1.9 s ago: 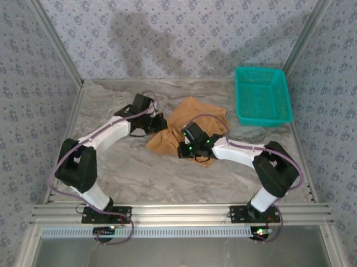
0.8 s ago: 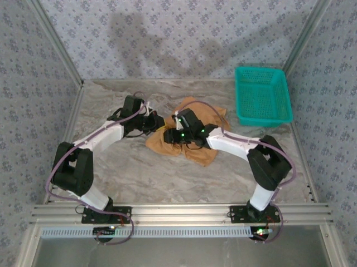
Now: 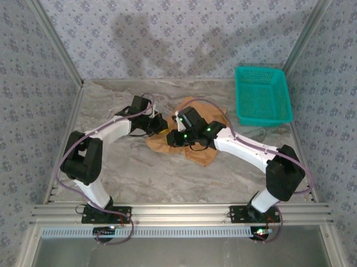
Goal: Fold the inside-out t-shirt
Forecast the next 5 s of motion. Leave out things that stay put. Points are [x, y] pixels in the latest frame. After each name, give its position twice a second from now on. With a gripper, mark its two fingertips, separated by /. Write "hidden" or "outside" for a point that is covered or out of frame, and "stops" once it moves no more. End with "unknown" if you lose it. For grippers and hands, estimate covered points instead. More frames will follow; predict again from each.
robot's left gripper: [168, 128]/[168, 128] [163, 129]/[163, 129] [162, 129]/[162, 129] [160, 128]/[160, 128] [166, 127]/[166, 127] [151, 130]/[160, 128] [154, 137]/[163, 137] [158, 133]/[158, 133] [156, 118]/[156, 118] [156, 123]/[156, 123] [150, 129]/[150, 129]
robot's right gripper: [168, 141]/[170, 141] [170, 144]/[172, 143] [167, 142]/[174, 142] [172, 136]/[172, 136] [174, 127]/[174, 127] [176, 143]/[176, 143] [180, 141]/[181, 142] [169, 146]/[178, 146] [166, 147]/[167, 147] [167, 154]/[172, 154] [167, 147]/[172, 147]

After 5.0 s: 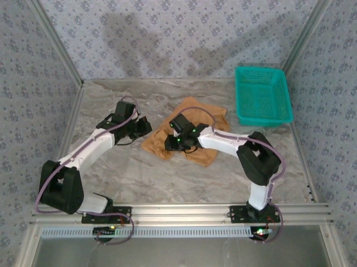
robot's left gripper: [151, 129]/[151, 129] [151, 137]/[151, 137] [156, 138]/[159, 135] [154, 143]/[159, 141] [157, 147]/[157, 147] [154, 143]/[154, 143] [153, 141]/[153, 141] [157, 134]/[157, 134] [162, 126]/[162, 126] [159, 133]/[168, 129] [170, 130]/[170, 130]
robot's right gripper: [167, 147]/[172, 147] [165, 138]/[165, 138] [160, 134]/[165, 135] [178, 140]/[181, 141] [168, 148]/[174, 149] [161, 141]/[168, 142] [160, 142]/[161, 142] [167, 132]/[167, 132] [179, 145]/[180, 145] [170, 124]/[171, 124] [172, 127]/[172, 127]

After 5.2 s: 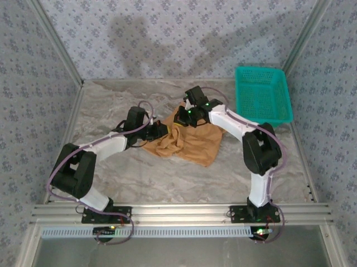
robot's left gripper: [169, 131]/[169, 131] [160, 136]/[166, 133] [167, 127]/[172, 124] [167, 129]/[173, 126] [172, 128]/[174, 127] [172, 123]/[172, 123] [164, 118]/[164, 118] [173, 126]/[173, 126] [164, 124]/[168, 122] [141, 135]/[148, 130] [142, 151]/[148, 145]
robot's right gripper: [174, 122]/[175, 123] [169, 125]/[176, 128] [180, 132]/[186, 134] [180, 135]/[186, 137] [177, 137]/[183, 140] [175, 136]/[181, 137] [178, 133]/[179, 133] [187, 151]/[188, 151] [170, 137]/[177, 137] [169, 135]/[169, 135] [193, 124]/[195, 125]

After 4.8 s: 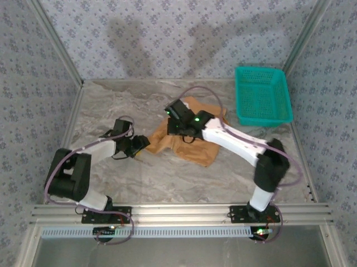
orange t-shirt: [192, 131] [192, 132] [191, 132] [191, 132] [176, 125] [146, 130] [157, 144] [162, 144] [166, 144] [162, 141] [157, 138]
robot's left gripper: [141, 150]/[148, 144] [142, 150]/[149, 145] [137, 144]/[144, 138] [123, 146]/[129, 139] [124, 145]/[131, 137] [122, 139]/[129, 130] [119, 151]/[126, 143] [113, 167]/[122, 159] [123, 159]/[123, 159] [101, 101]/[101, 101] [90, 81]/[90, 81]
robot's right gripper: [174, 127]/[175, 127] [200, 130]/[213, 132] [162, 152]/[173, 149] [157, 151]/[157, 151] [137, 96]/[138, 96] [191, 85]/[191, 85] [215, 127]/[216, 127] [221, 124]/[221, 124] [221, 123]/[222, 123] [238, 105]/[238, 106] [243, 102]/[243, 102]

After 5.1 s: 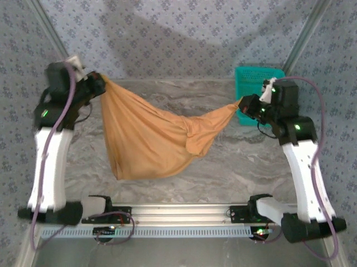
orange t-shirt: [156, 137] [160, 139] [163, 141] [171, 145] [187, 154] [182, 159] [181, 160] [181, 160] [182, 151] [190, 136] [192, 134]
robot's left gripper: [102, 78]/[102, 78] [121, 107]/[130, 103] [122, 160]/[133, 154] [130, 160]/[130, 160] [120, 139]/[120, 139] [130, 139]/[132, 138] [156, 132]/[166, 134] [181, 140]/[189, 146] [187, 123]/[187, 123] [174, 102]/[174, 102] [172, 147]/[172, 147]
robot's right gripper: [240, 103]/[240, 103] [220, 114]/[229, 120] [198, 158]/[208, 160] [198, 156]/[199, 156] [211, 144]/[212, 144] [207, 133]/[215, 136] [209, 158]/[209, 158] [218, 165]/[219, 165] [210, 165]/[210, 165] [217, 135]/[218, 135] [220, 158]/[221, 158]

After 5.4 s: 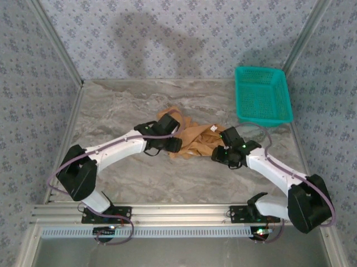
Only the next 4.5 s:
robot's left gripper: [167, 142]/[177, 145] [178, 139]/[190, 144] [185, 135]/[185, 135] [176, 109]/[176, 109] [174, 128]/[174, 128] [173, 124]/[173, 124] [172, 128]/[172, 128] [179, 129]/[179, 129] [179, 127]/[180, 127] [175, 121]/[179, 120]
robot's right gripper: [215, 157]/[224, 160] [206, 149]/[214, 151] [195, 142]/[205, 146] [205, 158]/[205, 159] [197, 151]/[208, 153] [198, 140]/[199, 140] [219, 154]/[219, 154] [206, 145]/[215, 147] [192, 139]/[192, 139] [215, 124]/[215, 124]

